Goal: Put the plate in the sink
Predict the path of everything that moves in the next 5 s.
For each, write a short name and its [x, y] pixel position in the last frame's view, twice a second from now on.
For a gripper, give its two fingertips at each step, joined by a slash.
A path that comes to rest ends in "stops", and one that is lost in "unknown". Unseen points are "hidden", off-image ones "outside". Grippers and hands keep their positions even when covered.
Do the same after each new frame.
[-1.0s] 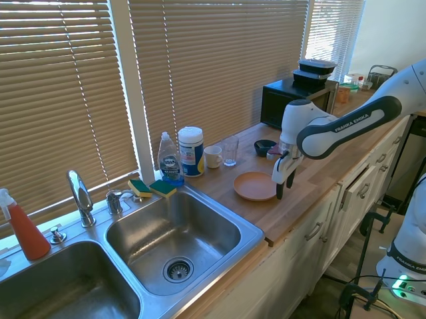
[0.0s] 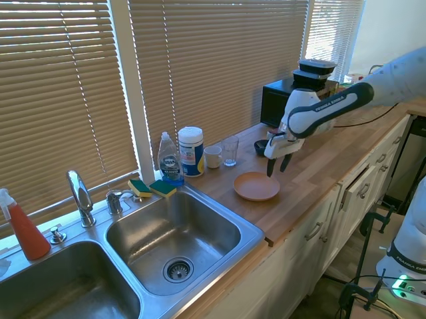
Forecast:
orange plate: [256, 186] [256, 186] [256, 186] [255, 187] [253, 188] [251, 187] [238, 183] [210, 195] [180, 230] [174, 246] [177, 249]
gripper: [282, 170]/[270, 175] [274, 173]/[262, 175] [273, 176]/[261, 178] [271, 178]/[263, 180] [268, 181]/[265, 182] [265, 180]/[265, 180] [260, 163]/[260, 163] [226, 176]/[226, 176] [195, 206]/[195, 206] [187, 223]/[187, 223] [186, 222]/[185, 223]

